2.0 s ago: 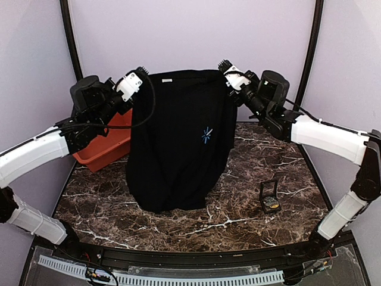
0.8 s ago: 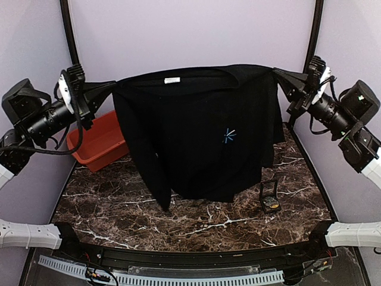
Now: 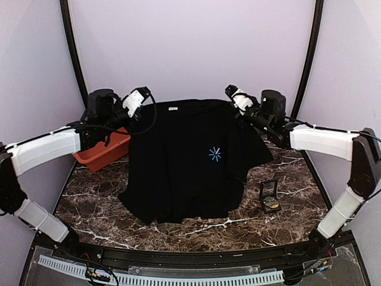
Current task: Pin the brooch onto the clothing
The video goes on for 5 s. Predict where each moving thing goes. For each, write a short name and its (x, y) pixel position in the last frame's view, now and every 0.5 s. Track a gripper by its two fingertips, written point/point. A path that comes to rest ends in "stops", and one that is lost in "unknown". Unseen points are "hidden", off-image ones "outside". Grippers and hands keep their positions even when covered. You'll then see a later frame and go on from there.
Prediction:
black T-shirt with blue star: (189, 161) (188, 172) (186, 177) stops
robot's left gripper: (142, 108)/(142, 108) (156, 134)/(156, 134) (145, 116)/(159, 131) (136, 133)/(159, 144) (133, 186)/(154, 192) (145, 197)/(164, 200) (147, 197)/(166, 199) (149, 212)/(164, 214) (158, 216)/(158, 216) (161, 201)/(161, 201) (153, 180)/(153, 180)
robot's right gripper: (230, 103)/(230, 103) (222, 127)/(222, 127) (220, 128)/(234, 114) (210, 166)/(222, 146) (220, 179)/(238, 173) (224, 198)/(243, 196) (218, 208)/(236, 207) (212, 202)/(230, 201) (217, 200)/(226, 200) (222, 199)/(223, 199) (208, 193)/(215, 180)

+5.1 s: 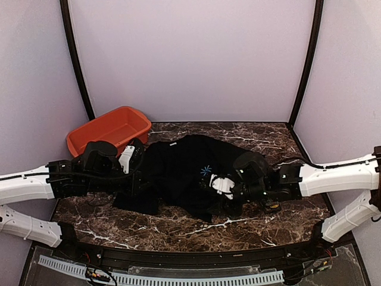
black T-shirt with blue star: (188, 176) (187, 177) (187, 179) (185, 184) (185, 189) stops
robot's left gripper: (152, 181)/(152, 181) (152, 181)/(152, 181) (141, 175)/(141, 175) (128, 168)/(128, 168) (119, 180)/(119, 180) (110, 178)/(128, 186) (122, 136)/(144, 141) (146, 150)/(164, 153) (148, 149)/(165, 156) (147, 146)/(164, 153) (147, 146)/(164, 153)
robot's right gripper: (209, 209)/(212, 193) (210, 218)/(210, 208) (214, 188)/(214, 188) (232, 181)/(232, 181) (237, 195)/(237, 195) (238, 211)/(236, 190) (192, 177)/(197, 152) (215, 143)/(230, 135) (251, 178)/(269, 179) (262, 195)/(287, 196) (262, 182)/(286, 180)

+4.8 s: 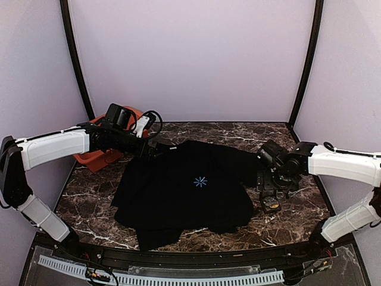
black hinged display case: (270, 197) (270, 197) (270, 197) (270, 197) (271, 197) (275, 194) (281, 184) (287, 177) (289, 167) stops
round brooch with white back: (269, 200) (269, 200) (269, 200) (269, 200) (270, 200) (274, 197) (280, 187) (285, 179) (287, 170) (288, 168) (288, 167)
round yellow and dark brooch: (273, 205) (273, 205) (273, 205) (273, 205) (275, 205) (278, 202) (284, 192) (288, 184) (291, 175) (292, 173) (292, 172)
robot's right gripper: (262, 184)/(287, 183) (257, 180)/(279, 176) (260, 180)/(282, 177) (261, 182)/(281, 180) (264, 182)/(279, 180) (268, 180)/(283, 178) (277, 167)/(292, 167) (284, 161)/(298, 163) (286, 153)/(299, 155) (286, 150)/(300, 153) (287, 150)/(304, 153)

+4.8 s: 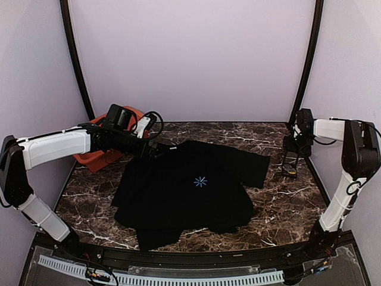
robot's right gripper: (285, 150)/(301, 153) (290, 153)/(307, 156) (283, 164)/(300, 165) (281, 163)/(297, 164) (282, 165)/(296, 165) (282, 166)/(294, 166) (282, 166)/(293, 166) (284, 165)/(291, 165) (282, 164)/(293, 165) (281, 164)/(292, 165) (281, 165)/(291, 166)

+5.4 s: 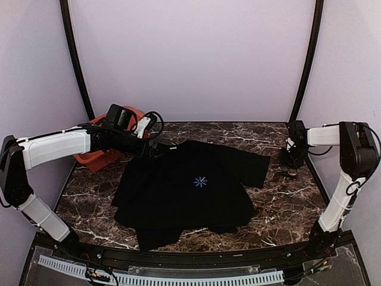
round brooch with white back: (288, 167) (288, 167) (288, 167) (288, 167) (288, 167) (288, 167) (281, 162) (252, 142) (223, 145) (202, 164) (193, 176)
robot's left gripper: (149, 147)/(165, 154) (149, 147)/(165, 154) (149, 147)/(165, 154) (149, 147)/(165, 154) (149, 147)/(165, 154) (149, 147)/(165, 154) (149, 147)/(165, 154) (153, 148)/(167, 157) (170, 147)/(171, 165) (174, 151)/(172, 172) (178, 158)/(173, 178)
robot's right gripper: (281, 164)/(291, 165) (282, 164)/(291, 166) (281, 164)/(292, 166) (281, 164)/(291, 165) (280, 165)/(291, 166) (281, 165)/(289, 166) (280, 160)/(288, 161) (249, 140)/(256, 139) (219, 142)/(219, 143) (201, 163)/(197, 164) (190, 178)/(186, 179)

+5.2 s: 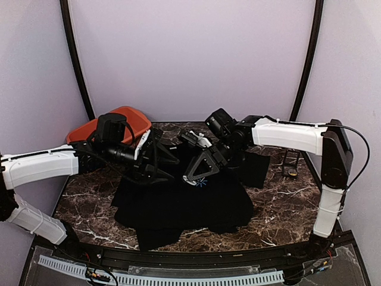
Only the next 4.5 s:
robot's left gripper: (178, 162)/(174, 179) (181, 175)/(178, 183) (182, 178)/(180, 183) (182, 179)/(180, 183) (181, 181)/(181, 182) (181, 182)/(181, 183) (184, 177)/(184, 177) stops
robot's right gripper: (188, 180)/(184, 181) (185, 181)/(181, 182) (185, 182)/(181, 183) (184, 183)/(180, 184) (184, 184)/(180, 186) (187, 179)/(182, 181) (196, 180)/(194, 174) (192, 180)/(191, 172) (193, 180)/(192, 174) (193, 179)/(193, 175)

